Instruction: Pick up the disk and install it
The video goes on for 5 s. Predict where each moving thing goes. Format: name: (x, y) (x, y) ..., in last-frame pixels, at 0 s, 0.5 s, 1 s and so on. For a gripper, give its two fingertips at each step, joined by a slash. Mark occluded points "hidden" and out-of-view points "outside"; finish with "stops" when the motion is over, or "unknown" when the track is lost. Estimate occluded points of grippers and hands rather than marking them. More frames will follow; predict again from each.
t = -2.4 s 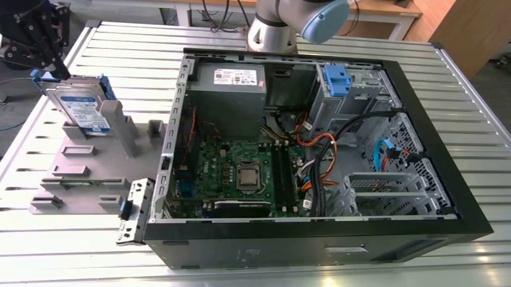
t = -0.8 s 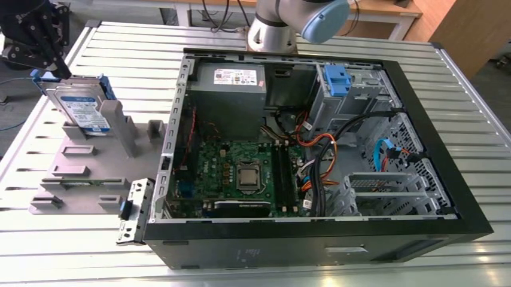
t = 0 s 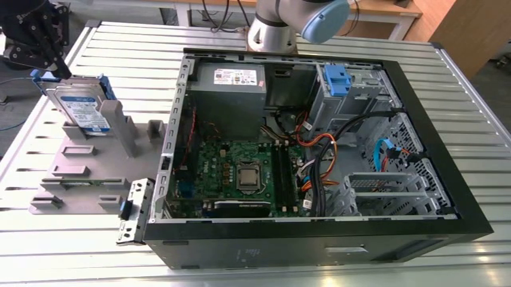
gripper: (65, 77)/(65, 77) (66, 77)/(65, 77) (66, 76)/(66, 76) (67, 76)/(66, 76) (68, 76)/(67, 77) (68, 76)/(67, 77) (69, 75)/(66, 79) (72, 71)/(63, 82) (74, 66)/(59, 85) (76, 68)/(60, 87) (81, 74)/(65, 94)

